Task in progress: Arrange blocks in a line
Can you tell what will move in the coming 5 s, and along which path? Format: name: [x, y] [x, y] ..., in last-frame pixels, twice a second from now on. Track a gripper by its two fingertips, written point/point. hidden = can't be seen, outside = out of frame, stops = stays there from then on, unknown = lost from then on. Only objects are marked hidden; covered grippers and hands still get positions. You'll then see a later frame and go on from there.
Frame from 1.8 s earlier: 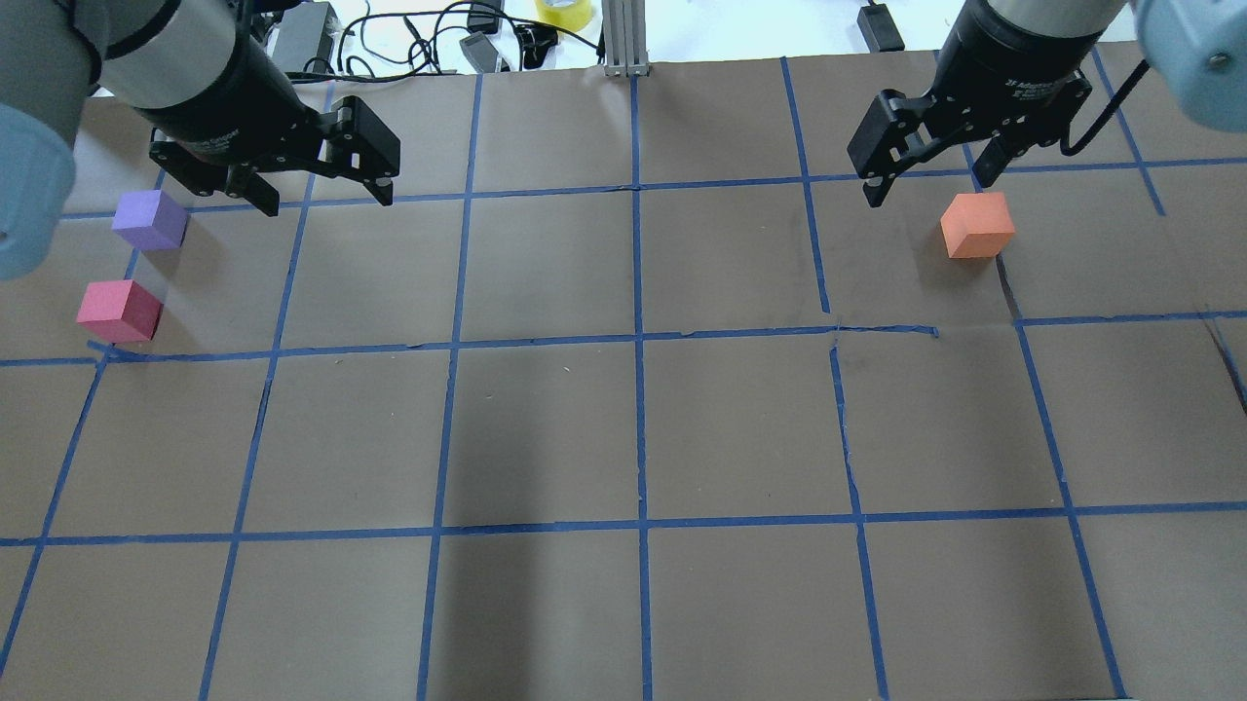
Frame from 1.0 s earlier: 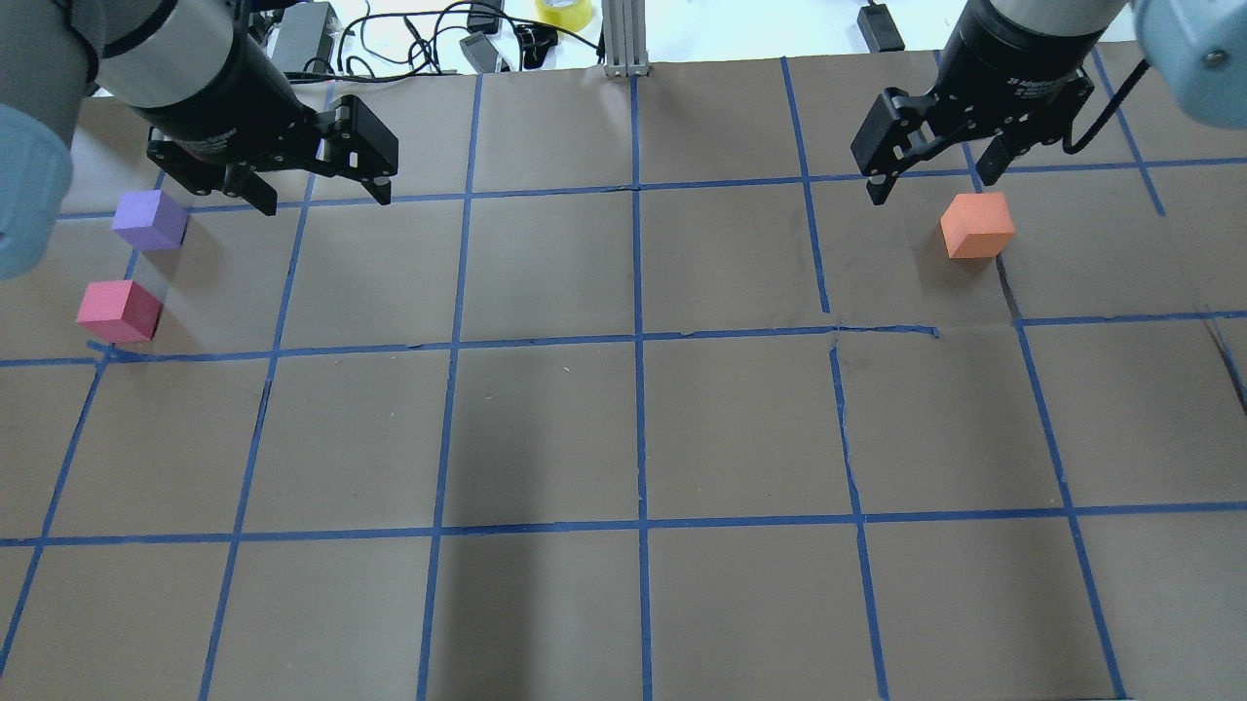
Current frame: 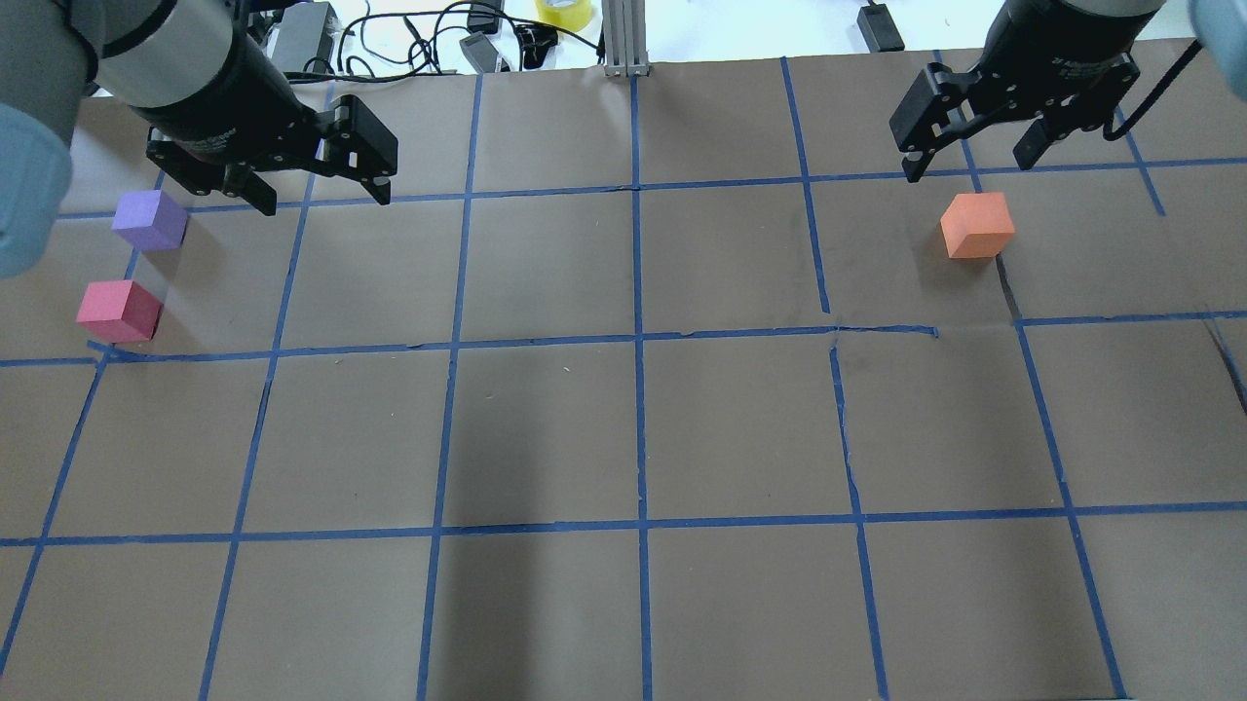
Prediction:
orange block: [976, 226] [976, 226] [976, 226] [976, 226] [976, 226] [976, 226] [976, 226] [952, 222] [889, 212] [826, 201] [700, 237]
robot's right gripper: [914, 172]/[1017, 162] [930, 171]/[1034, 161] [939, 168]/[1042, 158] [935, 162]/[1025, 153] [974, 166]/[1059, 163] [971, 188]/[1048, 187] [956, 209]/[1027, 208] [960, 229]/[1025, 230] [946, 224]/[986, 224] [822, 204]/[864, 201] [678, 244]/[719, 243]

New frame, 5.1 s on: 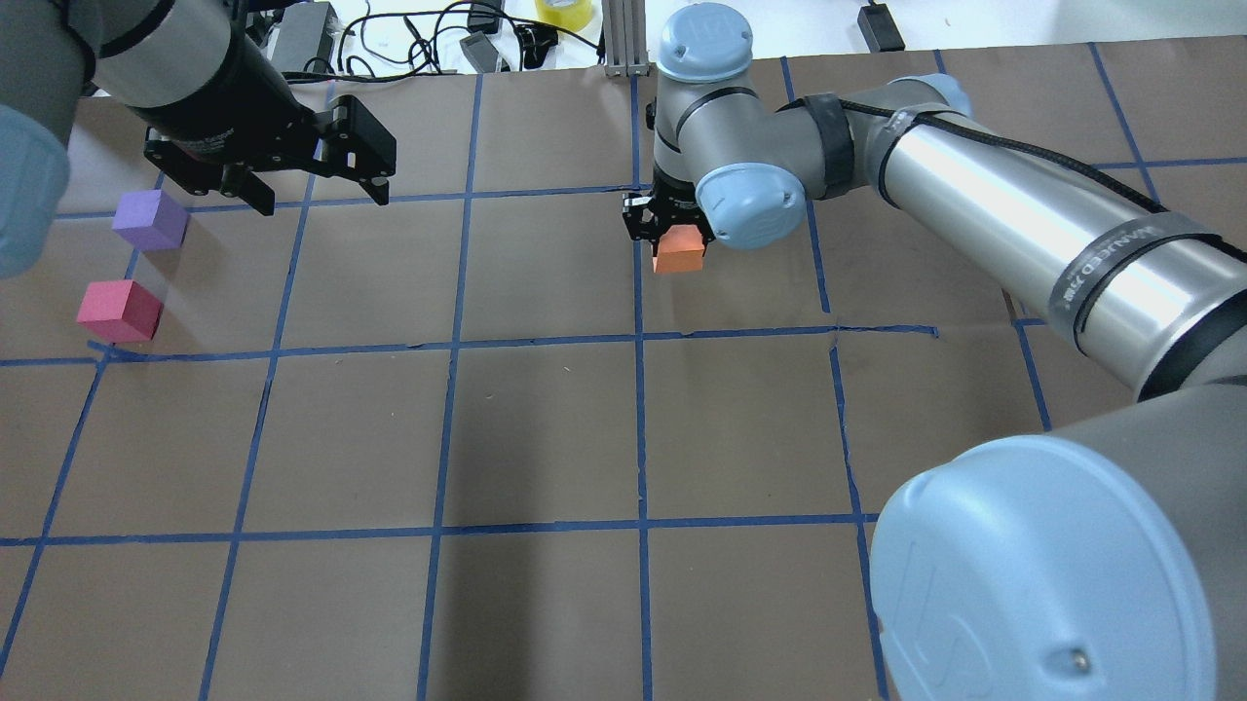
orange block: [678, 245] [625, 268] [615, 273] stops
robot's left gripper: [277, 207]/[381, 196] [270, 209]/[375, 198] [270, 209]/[375, 198] [267, 205]/[372, 194] [265, 203]/[370, 191] [265, 199]/[371, 187] [262, 195]/[369, 183] [264, 200]/[370, 187] [264, 200]/[370, 188] [316, 202]/[411, 186] [470, 214]/[548, 201]
robot's right gripper: [661, 251]/[701, 251] [607, 275]/[647, 278] [596, 278]/[635, 279] [599, 282]/[643, 283] [600, 264]/[667, 264] [691, 227]/[765, 230] [810, 191]/[894, 192] [884, 172]/[994, 173] [919, 174]/[1045, 175] [926, 188]/[1055, 189] [926, 193]/[1055, 194]

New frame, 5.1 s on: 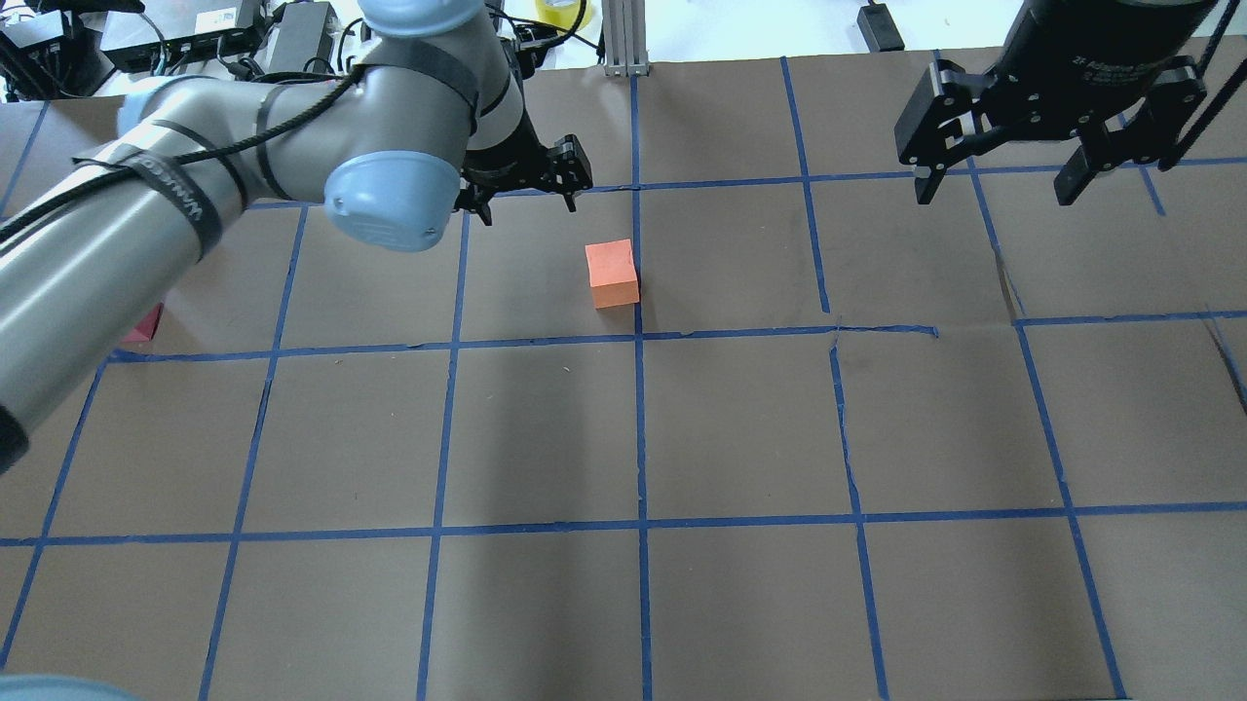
orange block: [612, 275] [612, 275] [612, 275] [612, 275] [610, 266] [533, 244] [424, 232] [296, 232] [169, 232] [103, 248] [98, 242]
robot's left gripper: [493, 217]/[570, 203] [565, 238]/[633, 223] [577, 268]/[642, 256] [582, 283]/[640, 273] [592, 274]/[629, 268] [536, 251]/[574, 243] [408, 228]/[447, 219] [274, 224]/[315, 221] [161, 235]/[201, 234] [96, 253]/[134, 252] [95, 247]/[131, 243]

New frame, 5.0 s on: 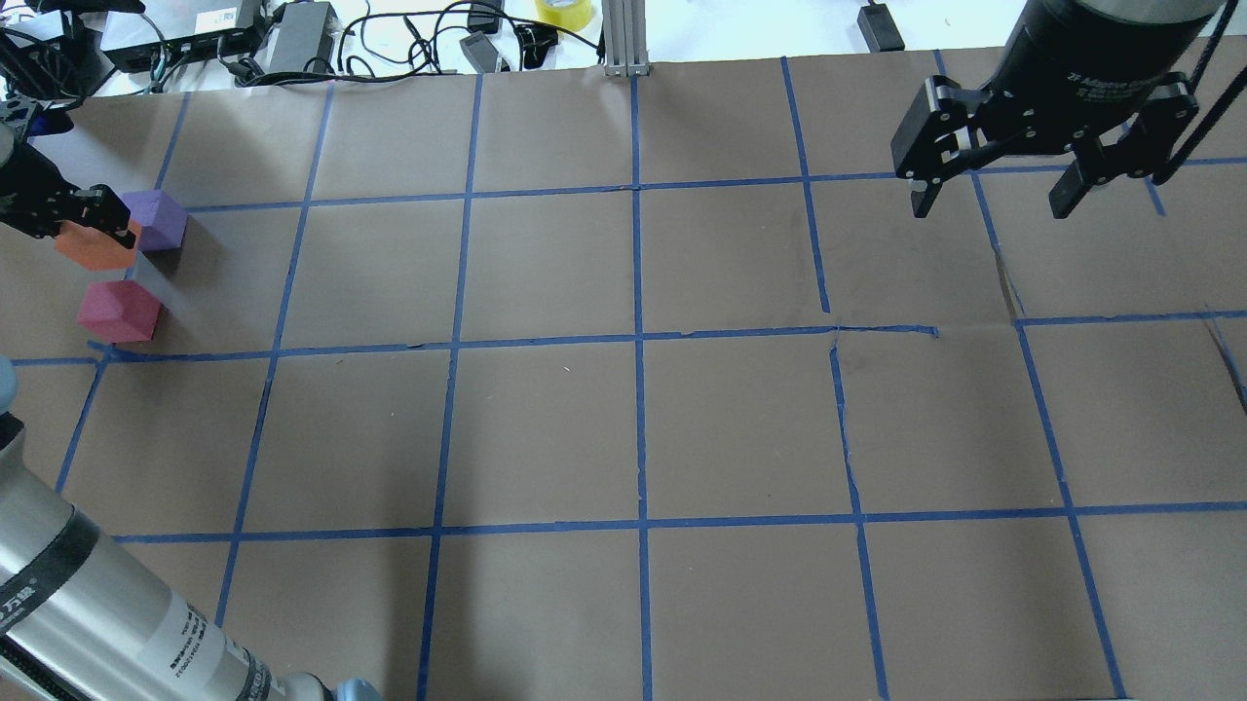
orange block: [97, 241] [110, 250] [117, 254] [125, 258] [135, 262] stops
robot's left gripper: [91, 246]/[128, 242] [106, 256]/[140, 251] [108, 261]/[142, 257] [118, 265]/[151, 262] [128, 269]/[161, 266] [132, 270]/[165, 268] [130, 268]/[164, 266] [132, 270]/[165, 269] [124, 268]/[170, 269] [93, 260]/[153, 261] outside/[57, 255]

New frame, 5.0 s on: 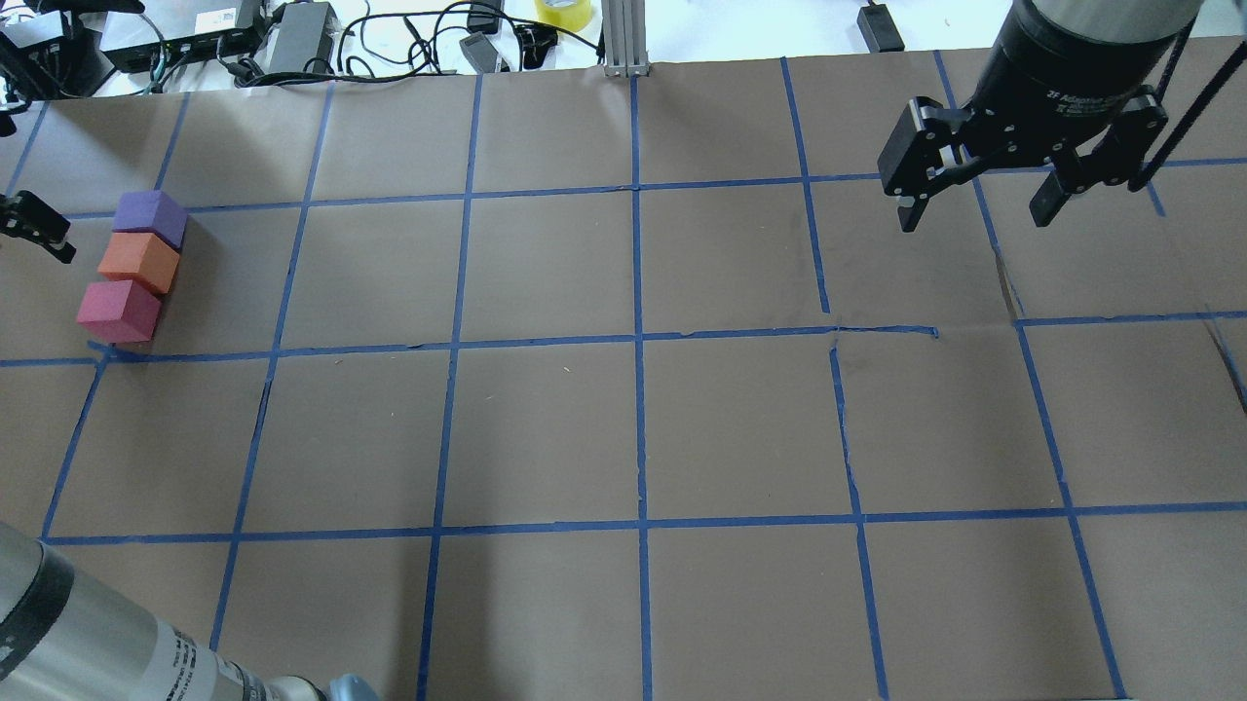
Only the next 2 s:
robot's left gripper: outside/[65, 256] outside/[6, 243] [11, 214]/[111, 205] [199, 200]/[307, 180] [315, 189]/[416, 169]

